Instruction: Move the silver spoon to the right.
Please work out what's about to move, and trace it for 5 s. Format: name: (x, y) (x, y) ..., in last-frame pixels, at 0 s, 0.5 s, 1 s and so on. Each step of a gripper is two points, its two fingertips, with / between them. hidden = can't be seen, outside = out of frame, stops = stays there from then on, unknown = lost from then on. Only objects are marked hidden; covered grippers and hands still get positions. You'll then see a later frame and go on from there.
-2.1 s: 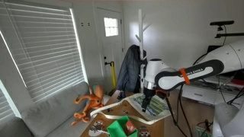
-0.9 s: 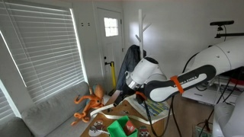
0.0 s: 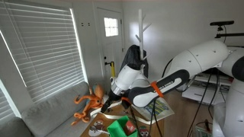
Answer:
gripper: (109, 103)/(102, 112) (101, 113)/(94, 123) (98, 118)/(91, 129) (100, 125)/(92, 135) (105, 126)/(96, 135) (103, 130)/(98, 135) (96, 127)/(96, 128) (98, 111)/(97, 112) (102, 124)/(95, 129) (106, 122)/(96, 129) (107, 119)/(96, 127)

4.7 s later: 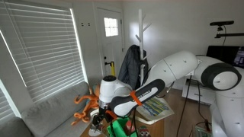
silver spoon: (98, 131) (98, 131) (98, 131) (98, 130) (96, 126) (99, 104) (119, 97) hidden hidden hidden hidden
gripper: (108, 119)/(98, 126) (104, 122)/(94, 130) (102, 127)/(94, 134) (99, 129)/(97, 131) (97, 128)/(96, 128) (97, 103)/(96, 103) (120, 98)/(119, 98) (126, 97)/(126, 97) (134, 92)/(134, 92) (132, 98)/(131, 98) (135, 94)/(135, 94)

